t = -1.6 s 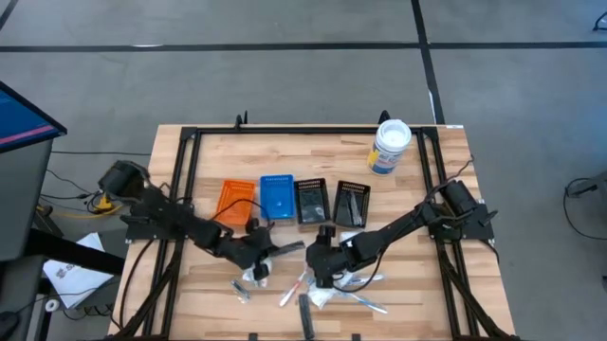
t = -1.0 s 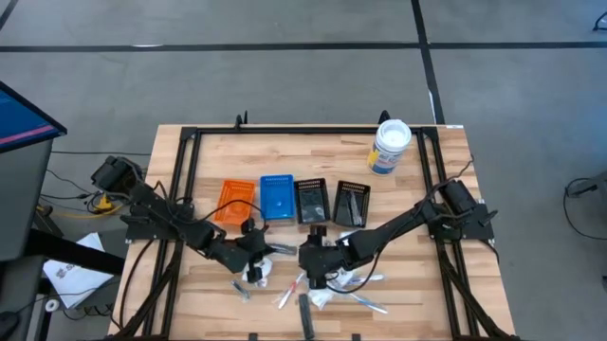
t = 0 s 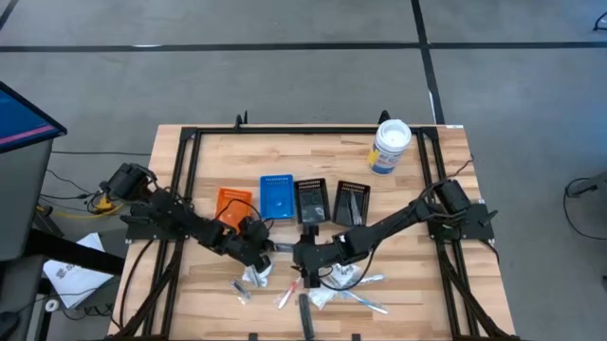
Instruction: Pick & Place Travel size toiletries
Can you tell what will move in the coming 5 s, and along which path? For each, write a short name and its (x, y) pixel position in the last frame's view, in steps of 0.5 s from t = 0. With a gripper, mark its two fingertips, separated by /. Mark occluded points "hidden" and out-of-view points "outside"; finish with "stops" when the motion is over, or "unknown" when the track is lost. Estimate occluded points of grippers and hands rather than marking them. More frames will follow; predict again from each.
wrapped black comb: (282, 247) (283, 253) (283, 258) stops
robot's left gripper: (271, 245)/(271, 245) (271, 248)/(271, 248) (270, 256)/(270, 256) (271, 256)/(271, 256) (274, 250)/(274, 250) (266, 242)/(266, 242) (260, 253)/(260, 253) (264, 273)/(264, 274) (264, 280)/(264, 280) (256, 270)/(256, 270) (257, 264)/(257, 264)
robot's right gripper: (291, 266)/(291, 249) (289, 264)/(289, 247) (291, 266)/(290, 250) (293, 258)/(293, 257) (293, 260)/(293, 260) (291, 260)/(291, 260) (294, 265)/(294, 265) (298, 262)/(298, 262) (283, 273)/(283, 273) (282, 259)/(282, 259) (286, 265)/(286, 260)

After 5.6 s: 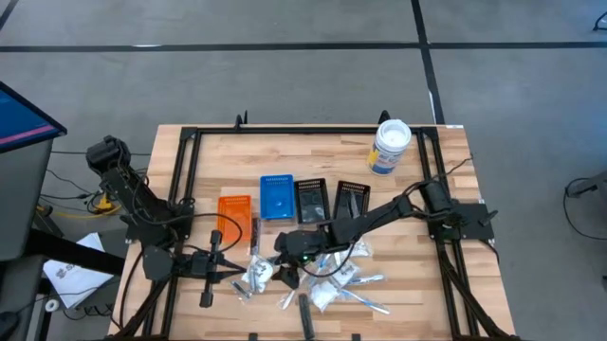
robot's left gripper: (247, 271)/(247, 271) (248, 270)/(248, 270) (248, 270)/(248, 270) (248, 270)/(248, 270) (248, 270)/(248, 270) (253, 274)/(252, 274) (234, 298)/(234, 298) (243, 296)/(243, 296) (246, 291)/(239, 303) (243, 288)/(235, 303) (238, 286)/(233, 297)
robot's right gripper: (271, 278)/(274, 264) (271, 278)/(276, 265) (268, 279)/(273, 267) (268, 279)/(272, 269) (269, 279)/(271, 272) (269, 279)/(271, 266) (268, 284)/(269, 274) (266, 279)/(266, 275) (273, 267)/(273, 266) stops

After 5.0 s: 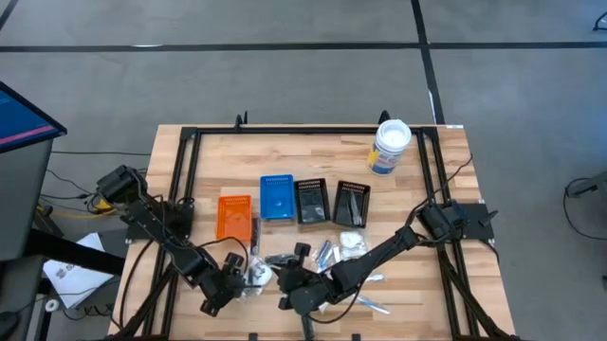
orange plastic basket: (234, 217) (234, 217) (234, 217) (234, 217) (234, 217) (234, 217) (234, 215) (230, 201) (226, 186) stops
wrapped silver nail clipper: (251, 286) (254, 276) (253, 259) hidden hidden hidden hidden hidden hidden (226, 188) hidden
robot's left gripper: (238, 286)/(233, 297) (236, 288)/(236, 291) (249, 258)/(249, 261) (254, 224)/(255, 226) (265, 204)/(266, 206) (250, 210)/(251, 211) (234, 219)/(236, 219) (227, 194)/(230, 194) (221, 184)/(227, 185) (233, 174)/(240, 176) (269, 196)/(270, 199)
robot's right gripper: (272, 267)/(273, 264) (273, 264)/(273, 262) (322, 211)/(324, 209) (360, 216)/(362, 214) (377, 239)/(378, 236) (372, 259)/(371, 256) (366, 247)/(366, 245) (359, 229)/(359, 226) (358, 227)/(359, 224) (358, 226)/(359, 224) (356, 222)/(357, 219)

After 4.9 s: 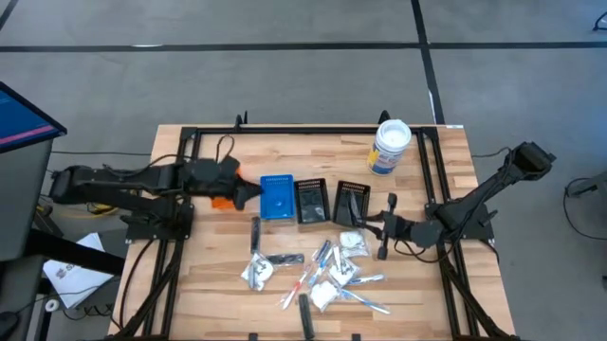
robot's left gripper: (263, 188)/(266, 191) (283, 234)/(283, 240) (274, 264)/(274, 265) (245, 272)/(249, 275) (248, 272)/(259, 281) (250, 273)/(260, 280) (245, 271)/(255, 278) (249, 269)/(256, 274) (251, 269)/(254, 271) (253, 270)/(253, 270) (254, 265)/(254, 265)

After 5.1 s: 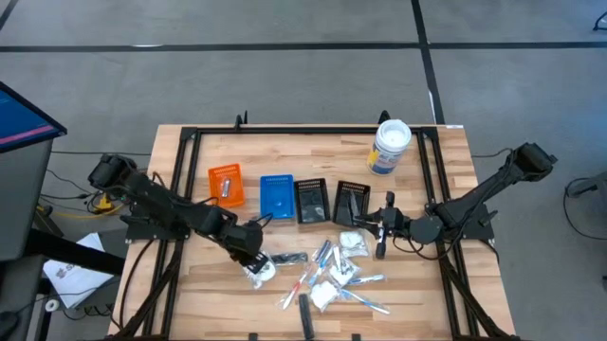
robot's left gripper: (254, 264)/(254, 264) (249, 244)/(249, 244) (243, 207)/(243, 207) (233, 184)/(233, 184) (229, 186)/(229, 186) (227, 193)/(227, 193) (225, 184)/(229, 185) (233, 182)/(238, 184) (260, 210)/(261, 214) (271, 244)/(272, 248) (243, 263)/(246, 267)

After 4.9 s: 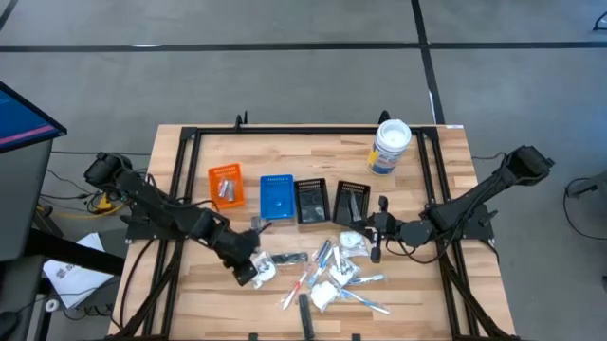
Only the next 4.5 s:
white toiletry in clear packet: (260, 270) (260, 270) (260, 270) (259, 268) (274, 257) (288, 247) (295, 240) (297, 237) (293, 229) (287, 196)
robot's left gripper: (248, 271)/(251, 275) (236, 262)/(239, 266) (245, 263)/(249, 267) (246, 267)/(248, 270) (260, 253)/(260, 253) (283, 241)/(283, 241) (285, 234)/(285, 234) (285, 233)/(285, 234) (282, 228)/(282, 234) (257, 204)/(258, 215)
robot's right gripper: (349, 227)/(349, 224) (349, 227)/(349, 224) (349, 227)/(349, 224) (349, 227)/(349, 224) (342, 235)/(342, 232) (317, 246)/(317, 236) (297, 237)/(300, 225) (296, 238)/(298, 231) (293, 222)/(293, 222) (291, 186)/(291, 186)

